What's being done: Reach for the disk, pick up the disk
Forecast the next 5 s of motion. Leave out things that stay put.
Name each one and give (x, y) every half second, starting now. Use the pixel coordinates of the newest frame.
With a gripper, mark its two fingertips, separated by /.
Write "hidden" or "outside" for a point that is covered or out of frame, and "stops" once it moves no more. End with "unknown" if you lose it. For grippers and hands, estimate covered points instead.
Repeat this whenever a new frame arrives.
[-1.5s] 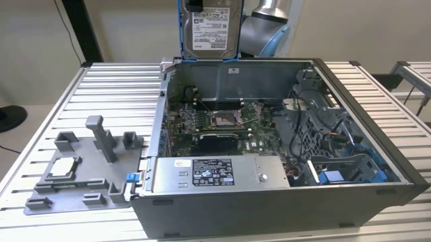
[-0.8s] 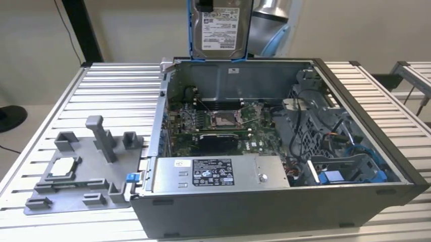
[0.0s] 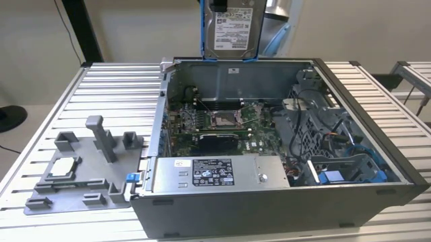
hard disk in blue caddy: (232, 24) (241, 24) (249, 24) (258, 24) (267, 24) (275, 24) (284, 24) (293, 24) (301, 24) (306, 24) (311, 24)
black robot gripper: (219, 10)/(218, 6) (228, 10)/(227, 6) (237, 11)/(236, 6) (247, 11)/(245, 7) (258, 11)/(255, 7) (267, 11)/(263, 7) (277, 11)/(273, 7) (286, 11)/(282, 7) (295, 11)/(290, 7) (300, 12)/(295, 8) (306, 12)/(301, 8)

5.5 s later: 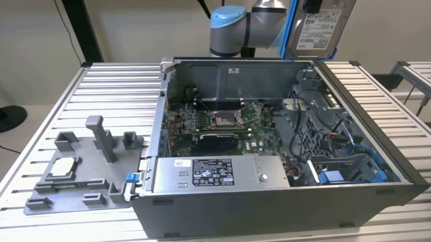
hard disk in blue caddy: (316, 24) (318, 24) (320, 24) (320, 24) (320, 24) (321, 25) (323, 26) (325, 27) (327, 28) stops
black robot gripper: (311, 12)/(306, 8) (314, 12)/(308, 8) (315, 12)/(310, 8) (315, 12)/(310, 8) (316, 12)/(310, 8) (317, 13)/(311, 9) (318, 14)/(313, 10) (320, 15)/(315, 11) (322, 16)/(317, 11) stops

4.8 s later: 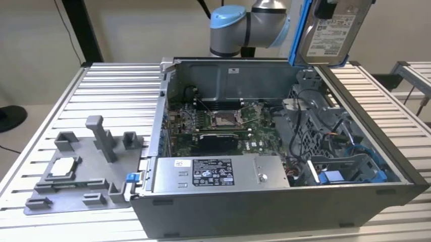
hard disk in blue caddy: (329, 30) (332, 31) (334, 32) (337, 34) (342, 37) (349, 40) (355, 44) (360, 47) (364, 50) (369, 53) (374, 56)
black robot gripper: (324, 17)/(319, 13) (326, 19)/(320, 14) (329, 20)/(323, 16) (332, 22)/(326, 17) (337, 26)/(330, 20) (343, 30)/(336, 24) (349, 34)/(342, 28) (355, 38)/(347, 32) (361, 42)/(352, 36) (367, 47)/(358, 40) (372, 51)/(363, 44)

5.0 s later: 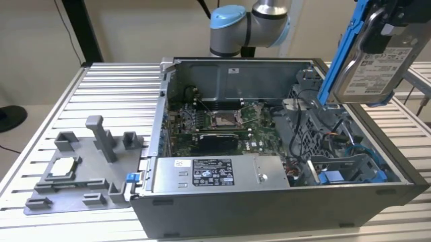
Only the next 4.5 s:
hard disk in blue caddy: (374, 56) (378, 60) (382, 63) (386, 65) (391, 69) (395, 72) (399, 75) (401, 76) stops
black robot gripper: (372, 51)/(363, 44) (379, 57)/(369, 48) (384, 61)/(373, 52) (389, 65)/(378, 56) (396, 70)/(384, 61) (402, 75)/(390, 65) (408, 79)/(395, 68) (410, 81)/(398, 70) stops

